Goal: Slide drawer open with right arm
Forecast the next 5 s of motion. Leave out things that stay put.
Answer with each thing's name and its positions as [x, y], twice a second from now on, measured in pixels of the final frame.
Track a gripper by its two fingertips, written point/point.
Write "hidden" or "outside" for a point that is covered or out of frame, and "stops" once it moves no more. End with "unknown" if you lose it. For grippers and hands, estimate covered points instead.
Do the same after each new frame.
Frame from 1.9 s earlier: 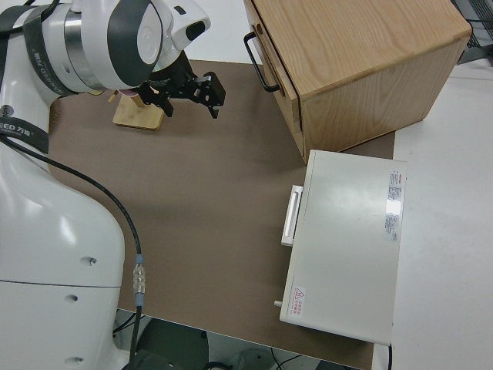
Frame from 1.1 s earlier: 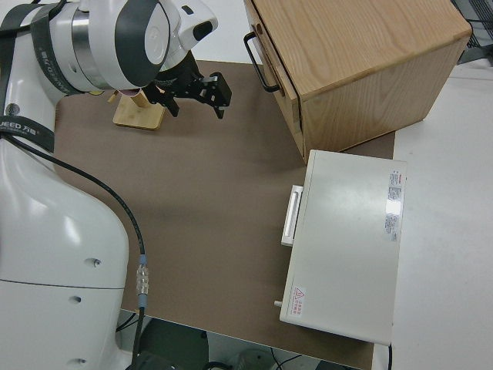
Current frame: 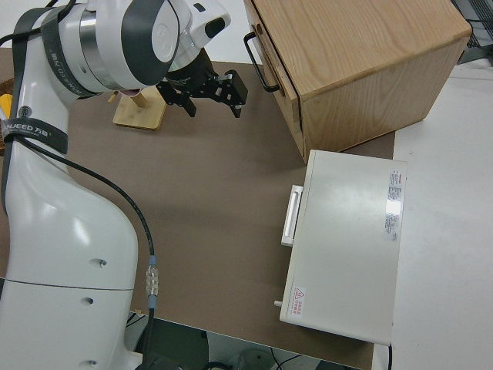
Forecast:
wooden drawer with black handle: [325, 51] [325, 51] [325, 51] [325, 51] [325, 51] [325, 51] [325, 51] [325, 51] [325, 51] [325, 51] [315, 55]
robot's right gripper: [238, 114]/[196, 114] [246, 107]/[206, 113] [242, 92]/[210, 110] [249, 73]/[225, 99] [238, 52]/[227, 84] [240, 43]/[236, 75] [244, 47]/[245, 77] [250, 44]/[254, 73] [255, 45]/[260, 72] [261, 51]/[263, 64] [262, 55]/[263, 61]

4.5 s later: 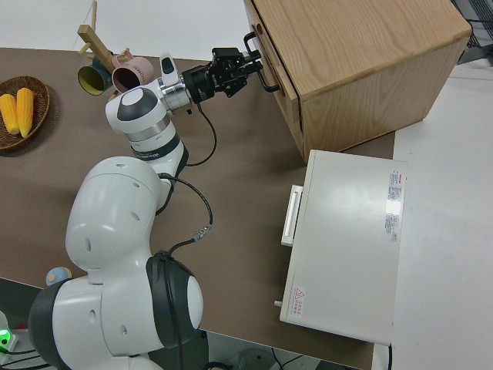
wooden drawer with black handle: [325, 51] [315, 55] [304, 59] [293, 64] [270, 73] [244, 83] [228, 89] [224, 91] stops
small green carton: hidden hidden hidden [287, 77] [263, 85] [237, 96] [222, 102] [218, 104] stops
robot's right gripper: [261, 52]/[263, 63] [262, 55]/[263, 61] [250, 60]/[252, 65] [225, 69]/[227, 74] [202, 78]/[205, 83] [174, 91]/[177, 96] [155, 99]/[158, 103] [155, 99]/[159, 104] [144, 93]/[156, 111] [141, 97]/[155, 118] [137, 105]/[146, 126]

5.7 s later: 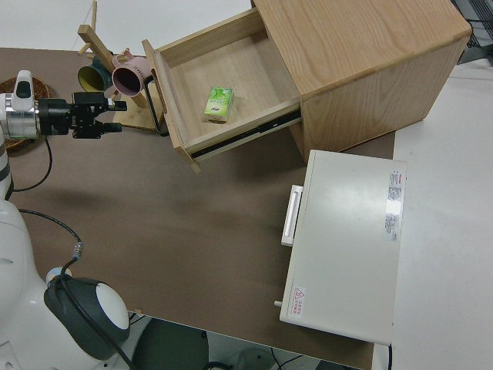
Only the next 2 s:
robot's right gripper: [127, 108]/[122, 128] [130, 106]/[113, 124] [165, 116]/[129, 121] [219, 116]/[175, 118] [235, 115]/[190, 115]

